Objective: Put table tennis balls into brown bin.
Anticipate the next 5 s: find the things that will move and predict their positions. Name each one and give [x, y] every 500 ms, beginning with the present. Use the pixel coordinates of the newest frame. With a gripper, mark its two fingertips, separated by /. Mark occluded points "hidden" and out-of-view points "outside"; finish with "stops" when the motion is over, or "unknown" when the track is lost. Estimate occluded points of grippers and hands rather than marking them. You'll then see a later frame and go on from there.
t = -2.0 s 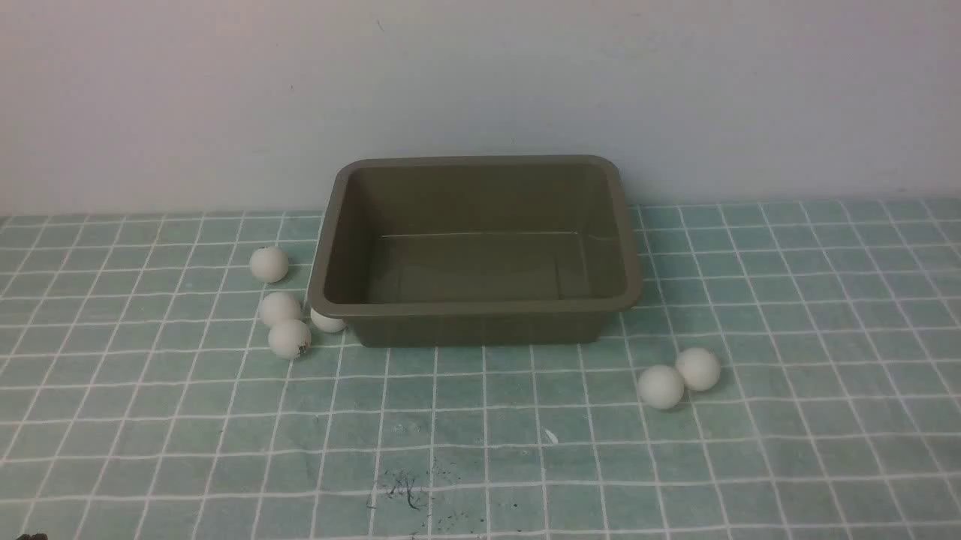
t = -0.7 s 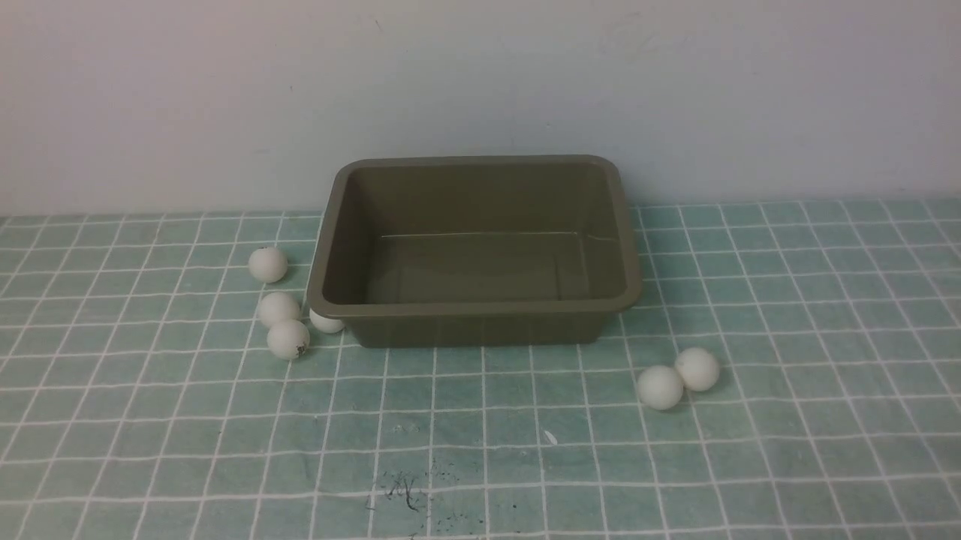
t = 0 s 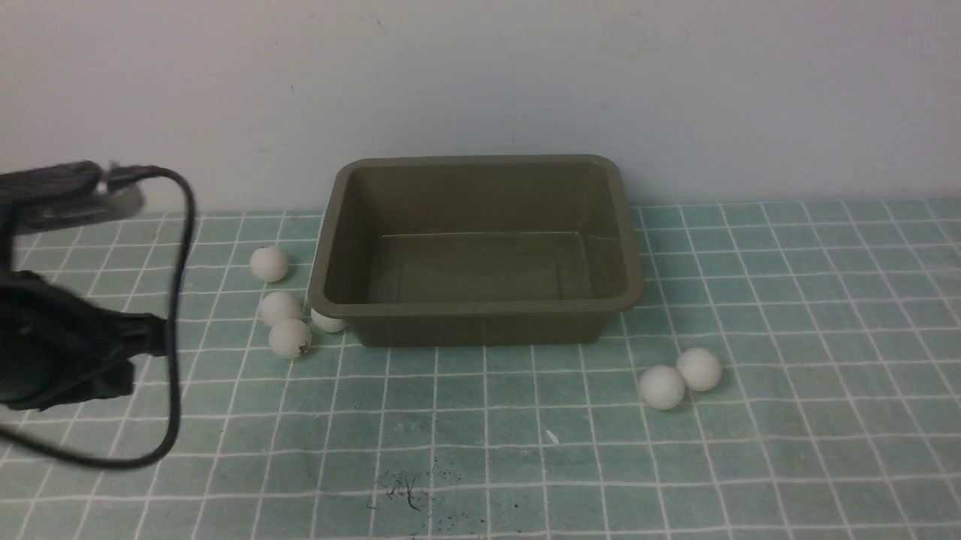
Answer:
white table tennis ball: [281, 310] hidden hidden [246, 312] [237, 313] [234, 313] [265, 302] [334, 277] [402, 252] [447, 249] [441, 250]
white table tennis ball: [290, 339] [290, 339] [290, 339] hidden hidden [462, 302] [495, 279] [486, 269] [478, 258] stops
white table tennis ball: [661, 387] [661, 387] [661, 387] [661, 387] [656, 391] [638, 412] [622, 434] [618, 434] [614, 435] [598, 327] [527, 267]
white table tennis ball: [698, 369] [698, 369] [698, 369] [698, 369] [701, 369] [667, 302] [596, 209] [557, 229] [518, 249] [497, 289] [544, 306]
robot's left gripper: [121, 376]/[121, 376] [226, 326]/[229, 327] [259, 331]/[306, 332] [245, 310]/[280, 311] [365, 231]/[403, 237] [210, 168]/[214, 168] [200, 293]/[233, 293] [205, 277]/[238, 279] [373, 219]/[413, 226] [213, 178]/[214, 178] [237, 247]/[287, 250]
robot's right gripper: outside outside [897, 302]/[899, 302] [798, 320]/[830, 318] [689, 344]/[740, 338] [684, 343]/[720, 344] [550, 181]/[592, 174] [732, 277]/[735, 277] [597, 426]/[656, 412] [579, 329]/[614, 319] [549, 125]/[610, 102]

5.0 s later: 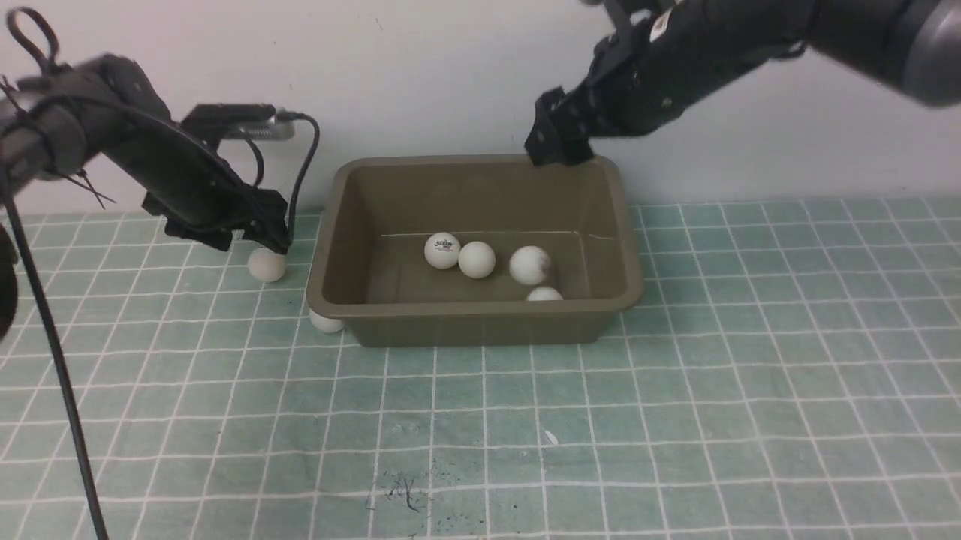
brown plastic bin: [476, 249] [476, 249] [485, 249] [501, 249] [517, 249] [519, 249] [527, 250] stops
white table tennis ball: [269, 264] hidden hidden hidden [583, 262] [588, 258] [612, 265] stops
white table tennis ball: [441, 251] [439, 241] [445, 237] [457, 237] [469, 237] [511, 237] [556, 234] [577, 231] [570, 229] [553, 233] [540, 236]
white table tennis ball: [476, 260] [456, 264] [444, 277] [441, 297] [437, 318] [515, 311] [538, 310] [532, 310] [527, 309] stops
white table tennis ball: [329, 314] [329, 314] [329, 314] [330, 314] [330, 314] [330, 314] [302, 271] hidden [522, 269] [551, 264] [571, 261]
white table tennis ball: [530, 266] [481, 284] [466, 296] [481, 303] [496, 310] [566, 312] [579, 313] [571, 310] [567, 310] stops
white table tennis ball: [544, 306] hidden hidden hidden [596, 314] [617, 312] [626, 311] stops
robot's left gripper: [235, 243]/[284, 246] [262, 226]/[293, 227] [381, 216]/[422, 225] [258, 212]/[259, 212] [331, 263]/[352, 266] [295, 287]/[344, 292] [295, 294]/[328, 300] [428, 188]/[467, 198] [411, 68]/[413, 69] outside outside
robot's right gripper: [542, 137]/[602, 114] outside [946, 113]/[946, 113] outside outside outside outside outside outside outside outside

